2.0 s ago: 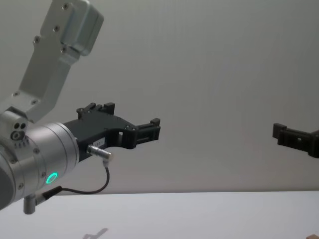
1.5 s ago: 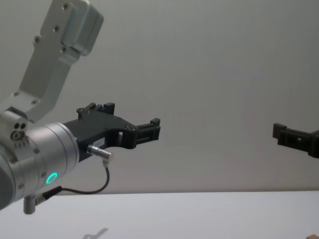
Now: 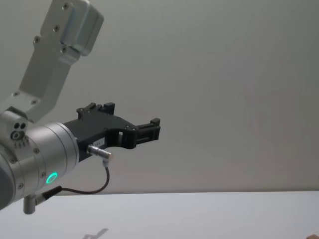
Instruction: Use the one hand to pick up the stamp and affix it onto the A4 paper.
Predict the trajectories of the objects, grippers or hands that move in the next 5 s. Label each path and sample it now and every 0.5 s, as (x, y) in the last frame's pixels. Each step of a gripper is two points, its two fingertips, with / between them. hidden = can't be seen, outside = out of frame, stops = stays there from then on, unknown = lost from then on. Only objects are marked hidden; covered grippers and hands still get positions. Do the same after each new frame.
wooden stamp: (314, 238) (314, 238) (314, 238) (314, 238) (314, 238) (314, 238) (314, 238) (314, 238) (313, 238) (311, 237) (293, 226)

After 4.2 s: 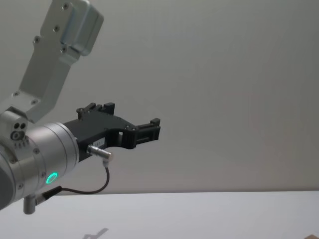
wooden stamp: (313, 238) (310, 237) (282, 219) (229, 230) (196, 238) hidden hidden hidden hidden hidden hidden
right gripper: outside outside (271, 221)/(283, 215) (225, 229)/(237, 224) outside outside outside outside outside outside outside

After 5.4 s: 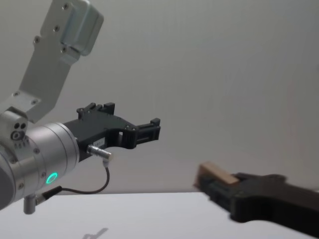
wooden stamp: (215, 181) (287, 187) hidden hidden hidden hidden hidden (318, 236) (316, 237) stops
right gripper: (204, 181)/(216, 175) (276, 188)/(288, 181) outside outside outside outside outside outside outside outside outside

